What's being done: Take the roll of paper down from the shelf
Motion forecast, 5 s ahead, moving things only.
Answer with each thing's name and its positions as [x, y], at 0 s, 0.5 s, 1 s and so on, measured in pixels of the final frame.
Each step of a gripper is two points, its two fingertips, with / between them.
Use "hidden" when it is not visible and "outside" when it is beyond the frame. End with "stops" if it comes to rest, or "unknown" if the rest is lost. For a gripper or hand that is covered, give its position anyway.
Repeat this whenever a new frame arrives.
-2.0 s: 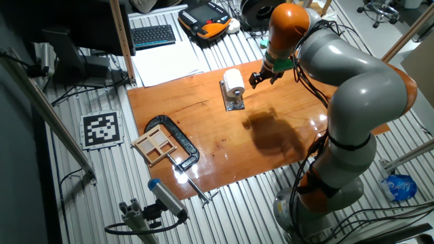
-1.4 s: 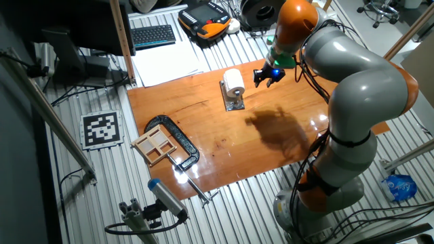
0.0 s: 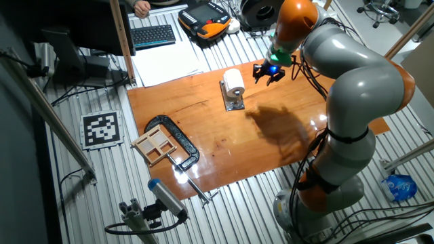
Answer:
gripper: [256, 83]/[266, 85] [256, 83]/[266, 85] [256, 84]/[266, 85] [256, 84]/[266, 85] [251, 82]/[265, 84] [242, 80]/[256, 81] [237, 80]/[251, 81] [234, 81]/[248, 81] stops

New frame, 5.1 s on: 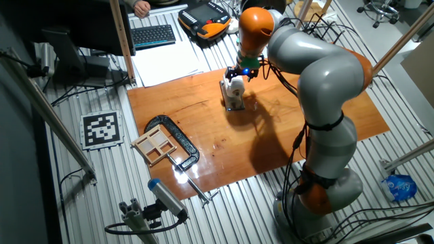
white paper roll: [234, 83] [234, 83] [234, 83] [234, 83] [234, 86] [234, 88] [235, 92] [235, 96] stops
gripper: [230, 82]/[248, 82] [227, 80]/[244, 80] [225, 81]/[242, 80] [224, 83]/[241, 83] [225, 85]/[239, 84] [227, 86]/[238, 85] [228, 90]/[239, 89] stops

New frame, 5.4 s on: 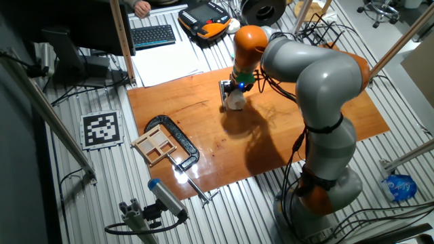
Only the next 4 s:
white paper roll: [236, 99] [237, 105] [237, 108] [238, 110] [238, 111] [238, 111] [238, 111] [238, 113] [237, 118]
gripper: [229, 95]/[240, 95] [229, 101]/[240, 100] [230, 105]/[241, 104] [230, 107]/[241, 106] [231, 108]/[242, 107] [231, 109]/[242, 107] [231, 109]/[242, 107] [231, 109]/[242, 107] [231, 115]/[242, 114]

